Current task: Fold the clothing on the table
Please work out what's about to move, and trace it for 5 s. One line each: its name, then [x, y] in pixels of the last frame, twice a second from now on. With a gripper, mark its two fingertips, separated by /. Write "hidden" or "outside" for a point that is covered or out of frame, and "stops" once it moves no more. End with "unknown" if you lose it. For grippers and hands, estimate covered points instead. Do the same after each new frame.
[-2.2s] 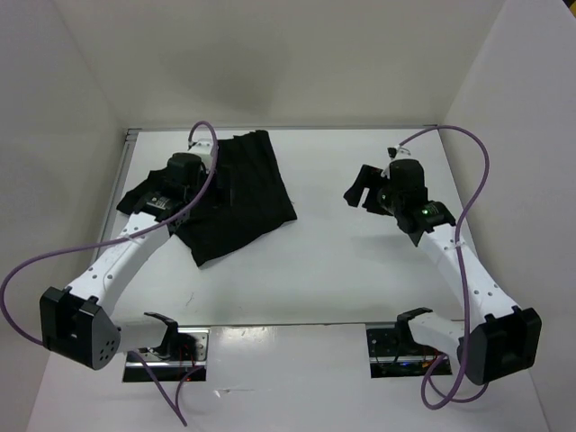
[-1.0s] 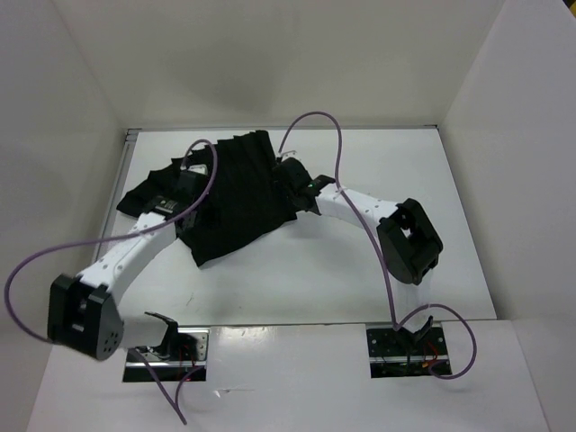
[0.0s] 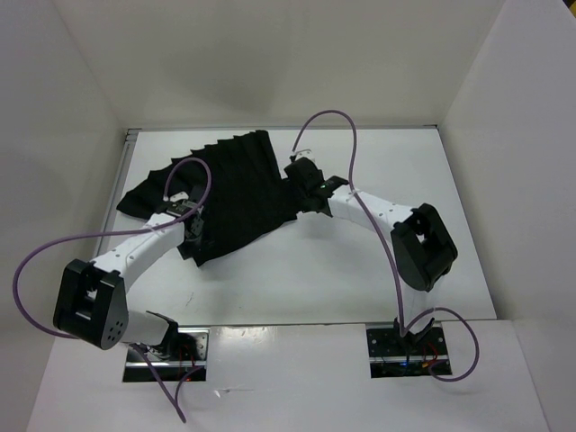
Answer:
black pleated skirt: [219, 194] [219, 194] [219, 194] [232, 186] [253, 178] [254, 190] [254, 190] [254, 190] [279, 180] [301, 173] [306, 159]
robot's left gripper: [192, 255]/[205, 247] [193, 264]/[205, 258] [197, 263]/[202, 260] [228, 234]/[228, 234] [289, 216]/[289, 216] [238, 257]/[238, 257] [236, 257]/[236, 257] [235, 257]/[235, 257] [233, 248]/[233, 248] [241, 213]/[241, 213] [247, 126]/[247, 126]
robot's right gripper: [296, 206]/[315, 201] [305, 207]/[324, 202] [310, 206]/[329, 201] [318, 201]/[338, 198] [338, 189]/[358, 190] [335, 189]/[353, 191] [327, 199]/[340, 202] [321, 205]/[325, 206] [336, 202]/[336, 202] [358, 199]/[358, 199] [369, 136]/[369, 136]

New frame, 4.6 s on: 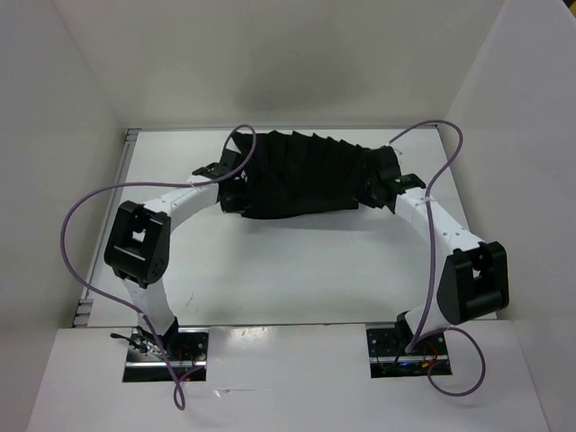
black pleated skirt: [301, 174] [307, 155] [308, 158] [299, 211] [297, 189] [302, 184] [316, 217] [320, 217] [330, 216] [336, 213] [342, 209]
robot's left gripper: [243, 211]/[243, 211] [245, 109]/[245, 109] [233, 133]/[233, 133] [233, 145]/[233, 145] [225, 97]/[225, 97] [235, 237]/[235, 237] [235, 214]/[235, 214] [235, 222]/[235, 222] [257, 199]/[257, 199] [274, 173]/[274, 173] [285, 164]/[285, 164]
robot's right gripper: [359, 199]/[359, 199] [375, 121]/[375, 121] [403, 127]/[403, 127] [379, 134]/[379, 134] [382, 102]/[382, 102] [362, 211]/[362, 211] [367, 233]/[367, 233] [366, 233]/[366, 233] [374, 239]/[374, 239] [378, 241]/[378, 241] [380, 241]/[380, 241]

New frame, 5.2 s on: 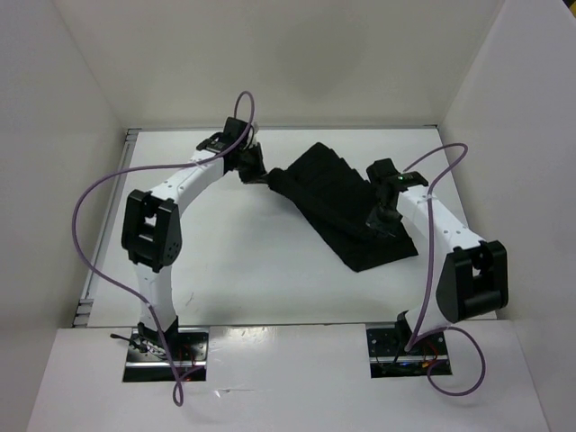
black pleated skirt: [345, 208] [315, 200] [302, 196] [311, 188] [311, 185] [311, 185] [308, 186] [302, 196] stops
robot's left gripper: [270, 180]/[270, 180] [239, 197]/[239, 197] [238, 206]/[238, 206] [248, 170]/[248, 170] [248, 149]/[264, 142] [248, 158]/[248, 158] [256, 178]/[256, 178] [253, 205]/[253, 205] [251, 211]/[251, 211] stops
robot's right gripper: [378, 237]/[378, 237] [365, 202]/[365, 202] [363, 206]/[363, 206] [365, 192]/[365, 192] [361, 174]/[372, 178] [351, 165]/[361, 169] [334, 198]/[334, 198] [336, 208]/[348, 211] [363, 199]/[382, 205] [359, 202]/[377, 209] [353, 201]/[369, 208]

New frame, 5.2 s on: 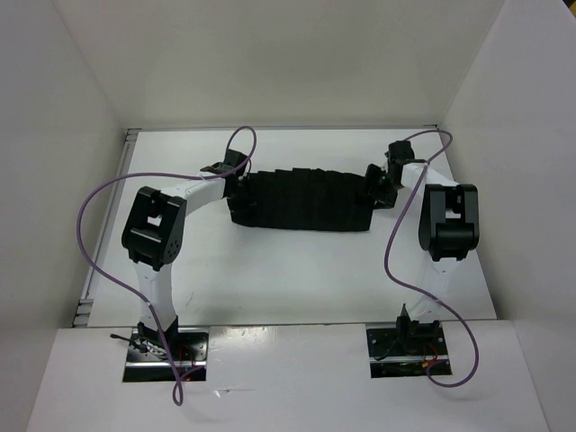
robot's left gripper: [250, 211]/[250, 211] [250, 212]/[250, 212] [250, 212]/[250, 212] [250, 212]/[250, 212] [250, 213]/[250, 213] [250, 214]/[250, 214] [251, 214]/[254, 214] [250, 181]/[251, 181] [296, 189]/[296, 189] [311, 197]/[311, 197] [310, 201]/[310, 201]
robot's right gripper: [358, 200]/[374, 207] [359, 202]/[376, 211] [361, 193]/[378, 201] [357, 198]/[375, 206] [352, 205]/[371, 214] [357, 208]/[364, 211] [364, 211]/[364, 211] [368, 214]/[368, 214] [368, 208]/[368, 208] [363, 206]/[363, 206] [358, 186]/[358, 186]

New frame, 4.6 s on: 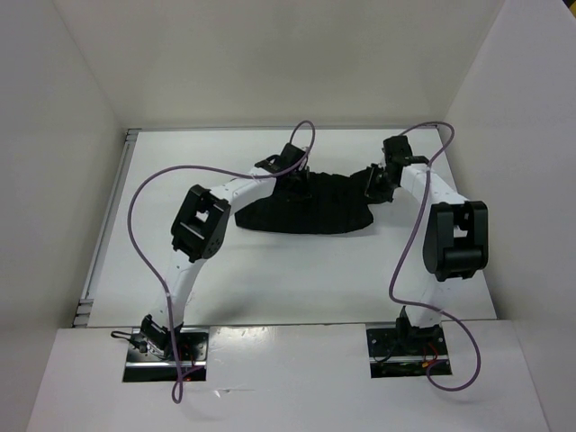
black pleated skirt: [309, 203] [309, 200] [306, 196] [306, 195] [305, 195] [301, 202] [294, 205] stops
robot's left gripper: [311, 201]/[311, 201] [312, 201]/[312, 201] [303, 190]/[312, 189] [247, 189]/[253, 188] [252, 203]/[252, 203] [267, 208]/[267, 208] [253, 207]/[253, 207] [246, 170]/[246, 170] [289, 204]/[289, 204] [279, 232]/[279, 232] [272, 205]/[283, 203]
robot's right gripper: [364, 202]/[364, 202] [350, 179]/[350, 179] [349, 171]/[349, 171] [351, 171]/[351, 171] [335, 167]/[335, 167] [280, 189]/[280, 189] [247, 191]/[262, 190] [270, 178]/[274, 178] [309, 196]/[309, 196] [312, 202]/[312, 202] [312, 180]/[323, 184]

